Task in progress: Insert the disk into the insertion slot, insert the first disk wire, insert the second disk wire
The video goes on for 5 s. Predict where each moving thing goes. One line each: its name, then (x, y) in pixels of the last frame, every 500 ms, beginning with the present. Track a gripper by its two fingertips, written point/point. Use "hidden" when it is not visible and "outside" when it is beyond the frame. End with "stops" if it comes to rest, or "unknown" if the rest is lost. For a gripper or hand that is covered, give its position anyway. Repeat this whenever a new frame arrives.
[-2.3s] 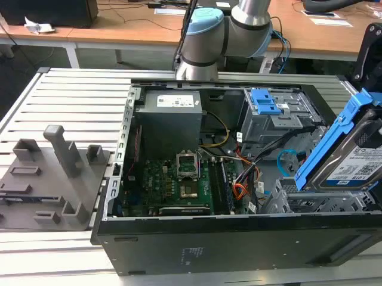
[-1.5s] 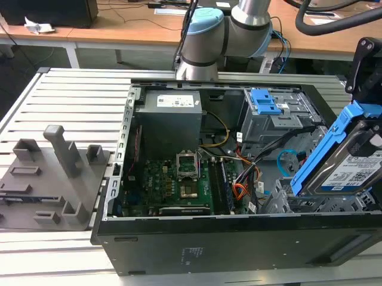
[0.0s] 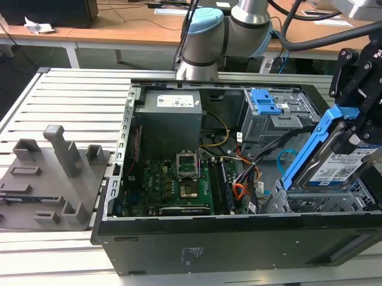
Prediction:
hard disk in blue caddy: (341, 151) (336, 156) (333, 160) (330, 163) (323, 173) (317, 183) (310, 193) (303, 204) stops
gripper: (330, 136)/(339, 150) (326, 141)/(336, 155) (324, 144)/(333, 158) (322, 147)/(331, 161) (320, 150)/(328, 165) (318, 154)/(326, 168) (317, 154)/(325, 168) (316, 152)/(326, 170) (321, 161)/(321, 162) (331, 161)/(331, 161) (329, 168)/(329, 168)

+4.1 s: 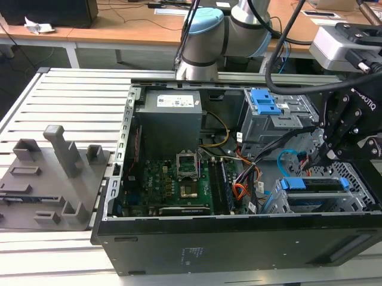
gripper: (321, 161)/(321, 162) (333, 161)/(333, 162) (328, 169)/(329, 169) (328, 169)/(328, 170) (328, 169)/(328, 170) (327, 167)/(330, 173) (330, 164)/(336, 175) (341, 163)/(348, 174) (341, 158)/(348, 168) (338, 151)/(344, 161) (330, 148)/(336, 157)

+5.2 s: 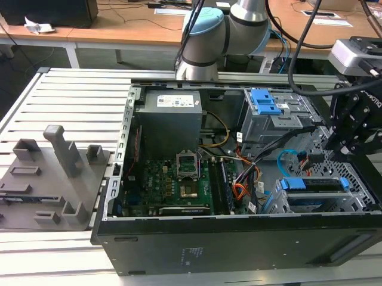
red and orange power wire with black plug: (311, 163) (311, 163) (311, 164) (310, 164) (310, 165) (310, 166) (312, 168) (315, 171) stops
gripper: (326, 148)/(332, 158) (314, 154)/(319, 163) (314, 155)/(319, 164) (315, 157)/(317, 162) (315, 158)/(317, 162) (316, 159)/(318, 163) (319, 165)/(321, 169) (321, 169)/(324, 173) (322, 170)/(324, 174) (323, 172)/(325, 176) (326, 173)/(328, 177)

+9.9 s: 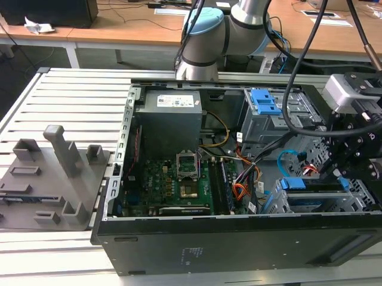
gripper: (326, 172)/(328, 176) (326, 173)/(328, 177) (325, 173)/(327, 177) (325, 174)/(327, 178) (325, 176)/(327, 180) (324, 173)/(328, 181) (330, 166)/(334, 173) (337, 164)/(337, 164) (330, 163)/(330, 163) stops

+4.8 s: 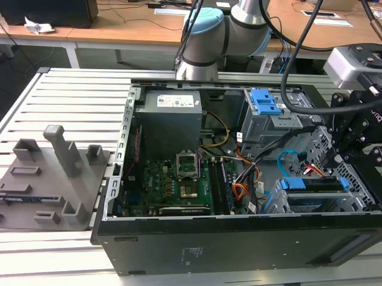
gripper: (328, 163)/(328, 163) (328, 163)/(328, 163) (324, 155)/(333, 172) (322, 155)/(334, 172) (321, 155)/(334, 172) (316, 145)/(327, 161) (310, 145)/(322, 160) (307, 146)/(318, 162) (299, 148)/(310, 163) (296, 151)/(307, 166) (296, 153)/(306, 166)

